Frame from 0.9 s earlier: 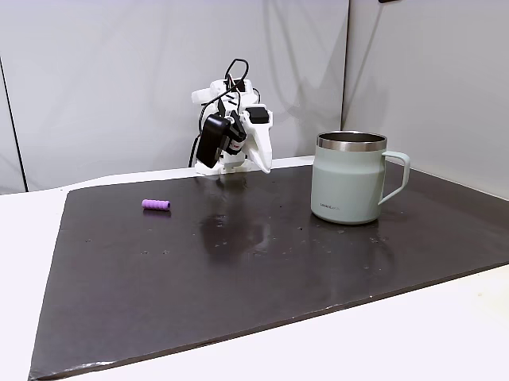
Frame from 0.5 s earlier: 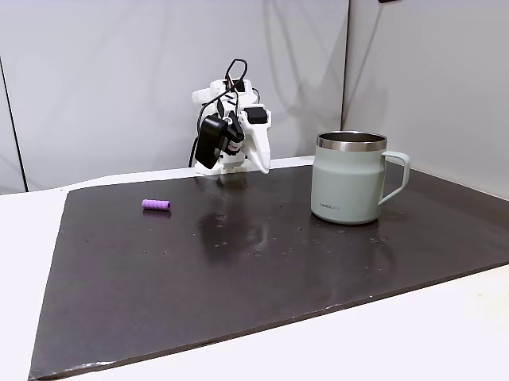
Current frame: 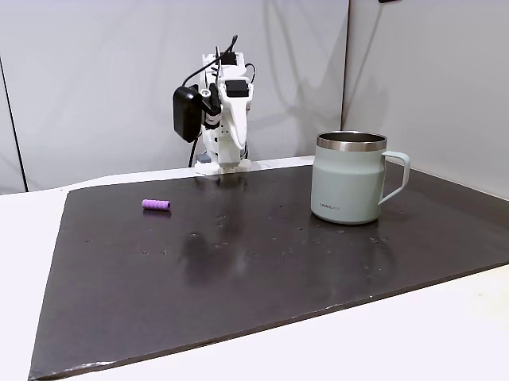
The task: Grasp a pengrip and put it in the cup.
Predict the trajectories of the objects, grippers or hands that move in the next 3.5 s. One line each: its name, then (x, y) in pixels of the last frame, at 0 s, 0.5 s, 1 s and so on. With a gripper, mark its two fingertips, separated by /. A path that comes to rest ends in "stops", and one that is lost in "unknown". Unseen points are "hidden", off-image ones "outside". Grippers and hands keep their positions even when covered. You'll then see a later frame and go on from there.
purple pen grip: (156, 205) (156, 205) (156, 205) (156, 201) (156, 196) (170, 179) (258, 122) (324, 99)
white robot gripper: (242, 148)/(239, 147) (200, 154)/(201, 152) (163, 183)/(173, 178) (149, 195)/(161, 189) (151, 195)/(159, 189) (166, 183)/(172, 177) (256, 124)/(254, 121) (323, 100)/(317, 100)

